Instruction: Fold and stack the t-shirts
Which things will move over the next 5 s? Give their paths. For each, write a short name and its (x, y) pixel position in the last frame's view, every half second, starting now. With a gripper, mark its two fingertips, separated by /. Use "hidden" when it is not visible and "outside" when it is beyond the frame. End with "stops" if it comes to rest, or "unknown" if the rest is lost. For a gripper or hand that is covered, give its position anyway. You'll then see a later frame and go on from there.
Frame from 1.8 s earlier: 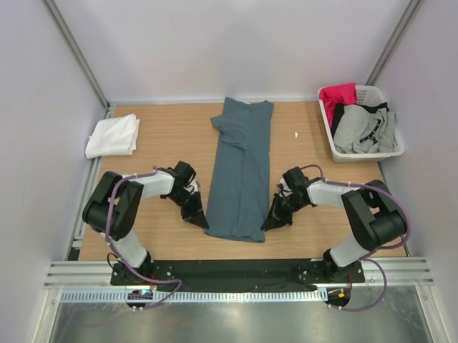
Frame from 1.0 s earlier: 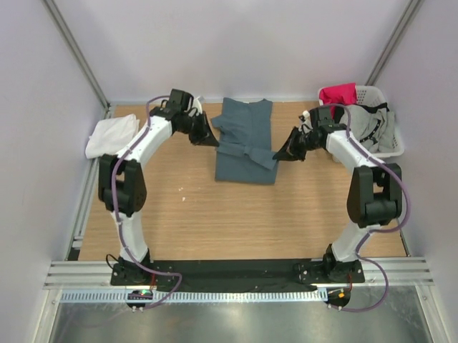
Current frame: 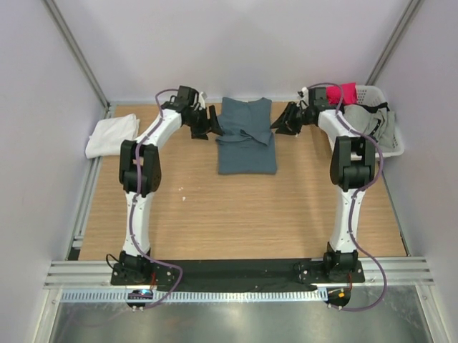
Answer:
blue-grey t-shirt: (246, 136) (246, 136) (246, 136) (246, 137) (245, 139) (243, 148) (241, 160) (236, 150) stops
robot's left gripper: (209, 139)/(222, 134) (209, 170)/(221, 163) (213, 172)/(225, 164) (219, 171)/(226, 165) (223, 173)/(223, 173) (224, 163)/(224, 163) (222, 183)/(222, 183) (212, 127)/(216, 126) (194, 124)/(209, 121) (190, 150)/(206, 143) (199, 159)/(212, 149)
robot's right gripper: (272, 128)/(276, 132) (280, 165)/(285, 170) (275, 165)/(279, 171) (266, 168)/(271, 174) (269, 171)/(270, 171) (274, 170)/(275, 170) (273, 177)/(273, 177) (257, 117)/(260, 119) (258, 113)/(266, 119) (245, 131)/(251, 140) (242, 141)/(248, 149)

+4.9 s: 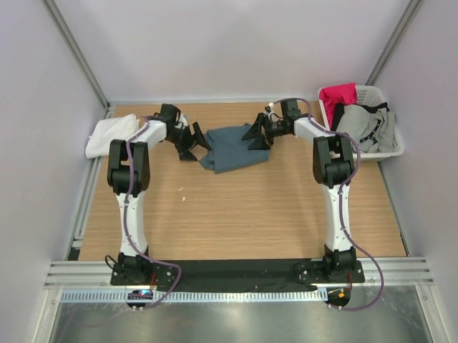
blue-grey t-shirt: (235, 148) (236, 148) (235, 149) (203, 146) (151, 140) (136, 137) (127, 135) (133, 130) (134, 127) (123, 127) (114, 130)
robot's left gripper: (198, 160)/(211, 149) (211, 156)/(221, 146) (221, 156)/(221, 155) (177, 141)/(178, 140) (135, 137)/(136, 137) (120, 128)/(121, 129) (106, 127)/(107, 127) (115, 123)/(116, 123) (121, 115)/(121, 116) (97, 116)/(98, 116) (94, 128)/(95, 128)
robot's right gripper: (242, 140)/(248, 149) (243, 145)/(248, 153) (243, 143)/(249, 151) (274, 119)/(283, 123) (278, 121)/(287, 125) (278, 118)/(287, 123) (279, 118)/(288, 123) (279, 121)/(288, 126) stops

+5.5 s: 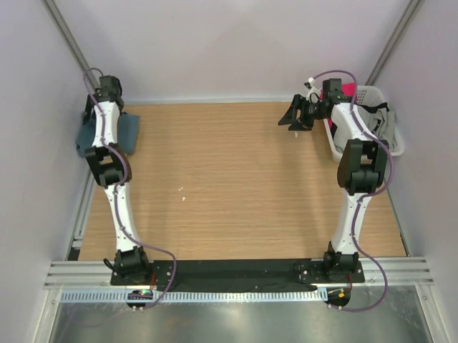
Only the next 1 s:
robot's left gripper: (86, 124)/(103, 129) (120, 93)/(146, 97) (145, 73)/(176, 78)
robot's right gripper: (279, 124)/(288, 129) (284, 117)/(297, 121) (319, 82)/(344, 89)

